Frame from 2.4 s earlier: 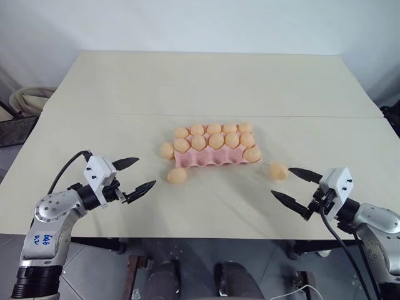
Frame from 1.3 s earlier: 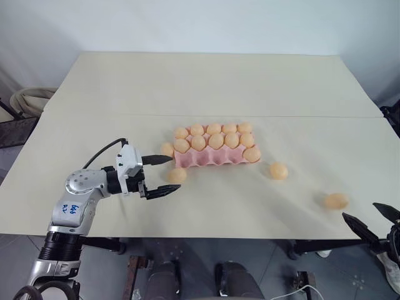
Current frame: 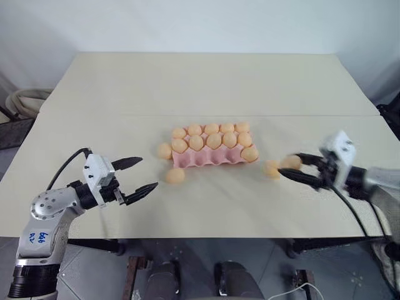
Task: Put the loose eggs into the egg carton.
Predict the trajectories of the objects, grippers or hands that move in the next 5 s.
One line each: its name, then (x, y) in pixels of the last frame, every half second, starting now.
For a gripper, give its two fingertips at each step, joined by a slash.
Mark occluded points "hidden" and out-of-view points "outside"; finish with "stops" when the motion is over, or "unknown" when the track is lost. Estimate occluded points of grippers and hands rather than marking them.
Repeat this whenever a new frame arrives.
light brown egg: (290, 164) (243, 154) (234, 153) (233, 153) (236, 154) (235, 154) (232, 154) (231, 154) (230, 154) (233, 154) (235, 156)
light brown egg: (273, 169) (278, 171) (278, 170) (277, 170) (279, 172) (276, 171) (265, 164) (245, 160) (226, 157) (217, 155) (218, 156)
left gripper: (143, 159)/(158, 182) (135, 161)/(153, 184) (137, 161)/(154, 183) (139, 160)/(155, 181) (140, 156)/(155, 179) (138, 160)/(155, 182) (131, 167)/(148, 188) (120, 176)/(138, 198) (108, 186)/(127, 208) (96, 190)/(116, 212) (159, 166)/(173, 189)
right gripper: (292, 155)/(277, 169) (243, 144)/(232, 161) (288, 153)/(273, 174) (323, 162)/(302, 182) (301, 161)/(283, 178) (285, 163)/(270, 176) (273, 158)/(260, 172) (278, 162)/(266, 180) (284, 165)/(272, 189) (290, 173)/(279, 201) (295, 172)/(283, 199)

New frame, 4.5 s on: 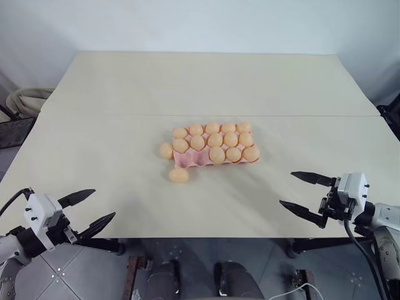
light brown egg: (178, 176) (180, 176) (177, 176) (190, 164) (202, 153) (202, 154) stops
left gripper: (96, 190)/(116, 212) (159, 166)/(173, 189) (174, 164)/(189, 178) (190, 154)/(202, 166) (206, 144)/(215, 155) (182, 140)/(196, 157) (130, 155)/(149, 174) (126, 153)/(144, 172) (153, 144)/(168, 162) (165, 142)/(177, 157) (157, 140)/(170, 152)
right gripper: (290, 173)/(279, 201) (295, 172)/(283, 199) (293, 171)/(278, 197) (293, 171)/(277, 197) (292, 171)/(276, 197) (290, 172)/(274, 197) (289, 168)/(273, 193) (297, 160)/(280, 186) (301, 160)/(283, 187) (286, 163)/(271, 195) (280, 167)/(266, 199)

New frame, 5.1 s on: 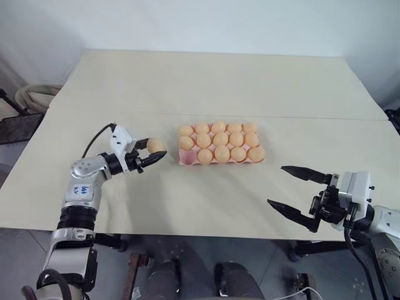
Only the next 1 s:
light brown egg: (156, 146) (188, 153) (185, 156)
left gripper: (154, 139)/(168, 151) (188, 137)/(198, 157) (144, 145)/(156, 167)
right gripper: (281, 167)/(267, 199) (292, 169)/(277, 199) (299, 165)/(283, 193)

